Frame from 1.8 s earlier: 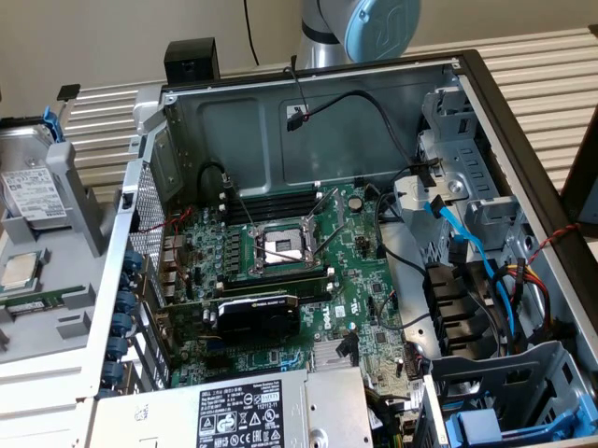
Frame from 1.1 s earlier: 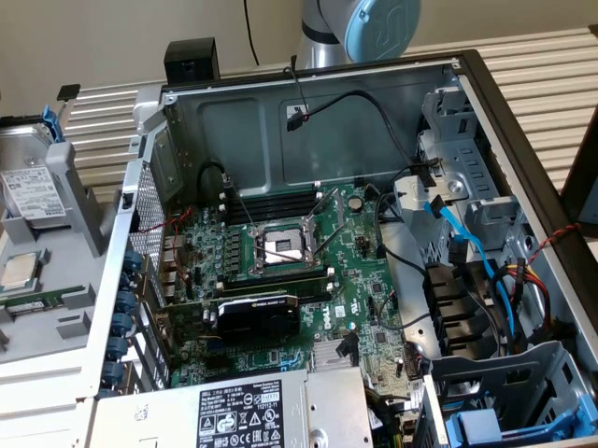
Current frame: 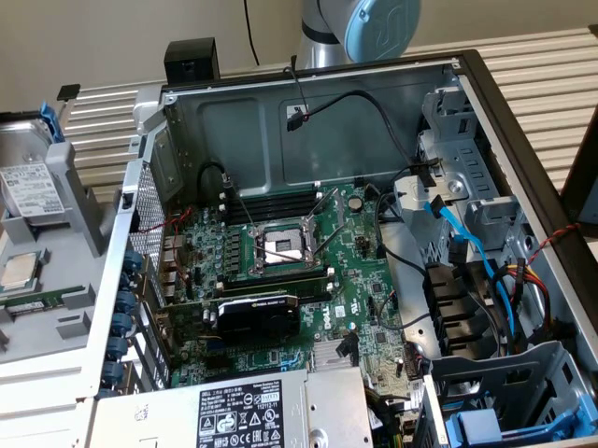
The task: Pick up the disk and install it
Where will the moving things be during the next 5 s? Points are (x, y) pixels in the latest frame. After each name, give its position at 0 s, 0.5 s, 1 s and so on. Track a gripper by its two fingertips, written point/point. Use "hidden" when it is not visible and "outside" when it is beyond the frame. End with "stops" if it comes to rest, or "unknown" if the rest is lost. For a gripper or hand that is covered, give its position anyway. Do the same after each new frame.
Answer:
hard disk in blue caddy: (21, 175) (19, 172) (18, 169) (17, 167) (16, 165) (15, 163) (14, 161) (13, 160) stops

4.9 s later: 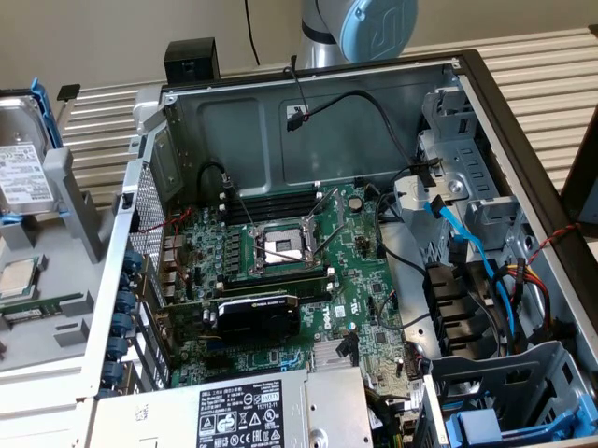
hard disk in blue caddy: (12, 156) (12, 154) (11, 151) (9, 147) (7, 140) (3, 131) (1, 120) (0, 109) (0, 95) (0, 82) (0, 68)

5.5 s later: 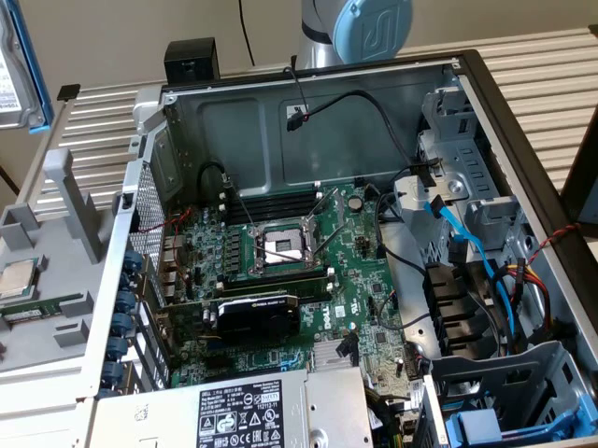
hard disk in blue caddy: (0, 58) (0, 47) (0, 39) (0, 37) (0, 35) (0, 32) (0, 22) (6, 8) (16, 0) (29, 0) (41, 0)

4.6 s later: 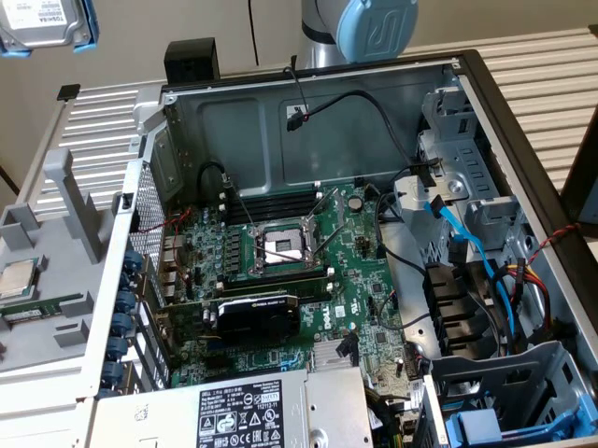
hard disk in blue caddy: (32, 0) (44, 0) (54, 0) (60, 0) (66, 0) (72, 0) (81, 0) (102, 0) (123, 0) (144, 0) (160, 0)

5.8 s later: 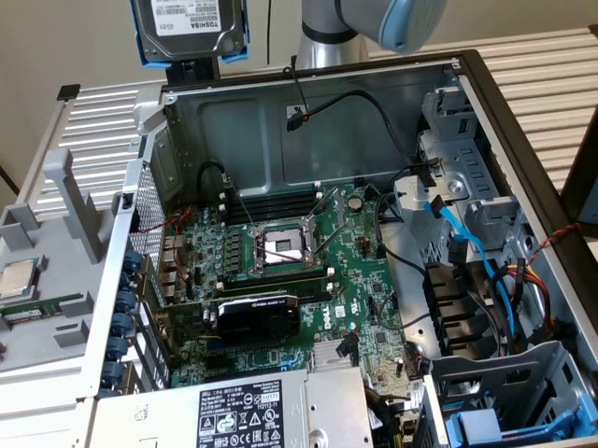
hard disk in blue caddy: (187, 0) (207, 0) (226, 0) (246, 0) (266, 2) (287, 3) (308, 5) (328, 9) (349, 15) (370, 21) (389, 27)

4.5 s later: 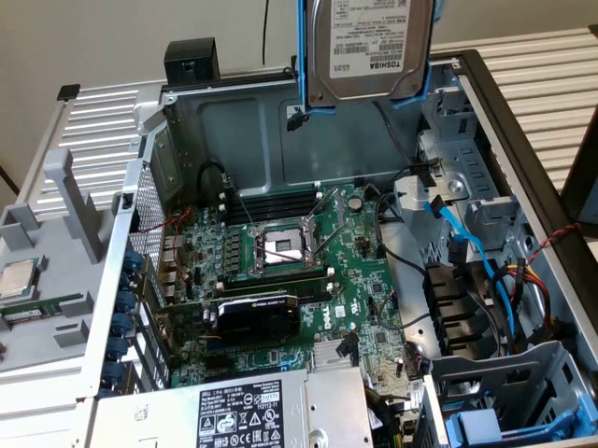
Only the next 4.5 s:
hard disk in blue caddy: (370, 21) (389, 27) (406, 34) (421, 42) (436, 50) (454, 59) (472, 69) (491, 79) (509, 91) (520, 98)
black robot gripper: outside outside outside outside outside outside outside (456, 7)/(448, 1) (477, 21)/(468, 11) (490, 29)/(479, 18)

